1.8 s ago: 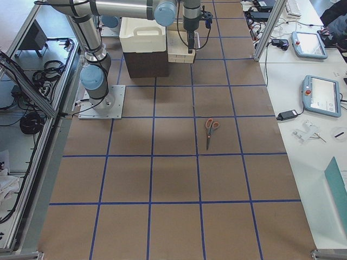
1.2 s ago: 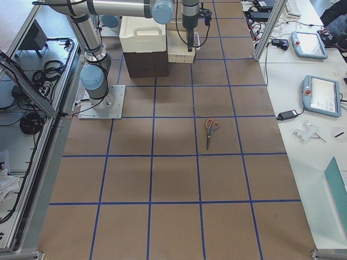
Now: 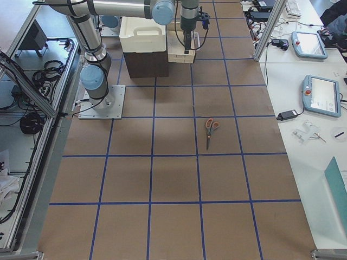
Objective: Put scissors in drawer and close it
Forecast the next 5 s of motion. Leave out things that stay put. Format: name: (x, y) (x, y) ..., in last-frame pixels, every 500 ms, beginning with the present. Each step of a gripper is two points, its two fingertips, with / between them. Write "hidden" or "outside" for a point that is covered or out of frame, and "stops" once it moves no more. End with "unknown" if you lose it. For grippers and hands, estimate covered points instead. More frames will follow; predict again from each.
robot's right gripper: (186, 42)/(186, 53) (190, 47)/(193, 57) (194, 59)/(201, 70) (201, 75)/(211, 86) (203, 95)/(216, 104) (207, 115)/(222, 120) (207, 125)/(222, 128) (206, 130)/(220, 134) (206, 131)/(219, 135) (204, 132)/(217, 135) (203, 131)/(215, 134)

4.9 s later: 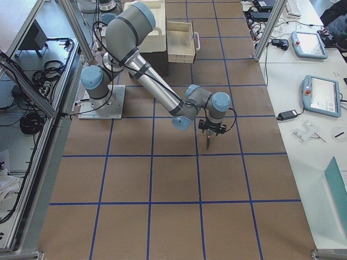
orange-handled scissors: (210, 130) (212, 123) (214, 117) (214, 105) (209, 79) (203, 53) (196, 40) (187, 37) (179, 37) (180, 39) (180, 41)
robot's right gripper: (203, 131)/(215, 134) (207, 133)/(212, 135) (209, 132)/(214, 133) (212, 109)/(217, 109) (210, 77)/(215, 76) (202, 57)/(207, 56) (191, 42)/(195, 41) (183, 37)/(187, 36) (177, 40)/(181, 39) (176, 40)/(181, 40) (181, 32)/(195, 32)

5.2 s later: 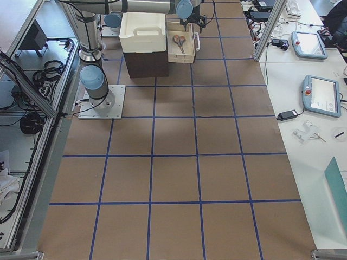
robot's left gripper: outside outside outside/(197, 2) (208, 11)/(206, 18) (209, 18)/(207, 25) (208, 22)/(206, 29) (207, 32)/(206, 39) (205, 38)/(203, 45) (201, 38)/(199, 45) stops
robot's right gripper: (189, 31)/(202, 34) (201, 37)/(211, 44) (206, 44)/(212, 53) (206, 43)/(211, 53) (199, 41)/(202, 51) (198, 40)/(201, 50) (195, 38)/(197, 48) (193, 38)/(194, 48) stops

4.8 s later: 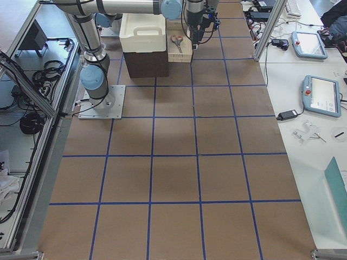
wooden drawer with white handle: (178, 42) (178, 42) (177, 42) (175, 42) (174, 41) (172, 41) (170, 41) (167, 41) (164, 41) (161, 41) (159, 41)
robot's left gripper: (199, 37)/(198, 44) (199, 35)/(197, 42) (198, 34)/(197, 41) (197, 33)/(196, 40) (196, 33)/(194, 40) (195, 32)/(193, 39) (191, 31)/(190, 38) (188, 31)/(187, 38) (185, 30)/(183, 37) (182, 30)/(180, 37) (179, 28)/(177, 35)

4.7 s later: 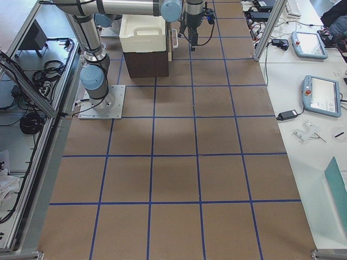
robot's left gripper: (180, 29)/(179, 36) (178, 28)/(177, 35) (177, 28)/(175, 35) (175, 27)/(173, 34) (173, 26)/(172, 33) (171, 26)/(170, 33) (171, 27)/(169, 34) (172, 24)/(170, 31) (177, 14)/(175, 21) outside/(182, 3) outside

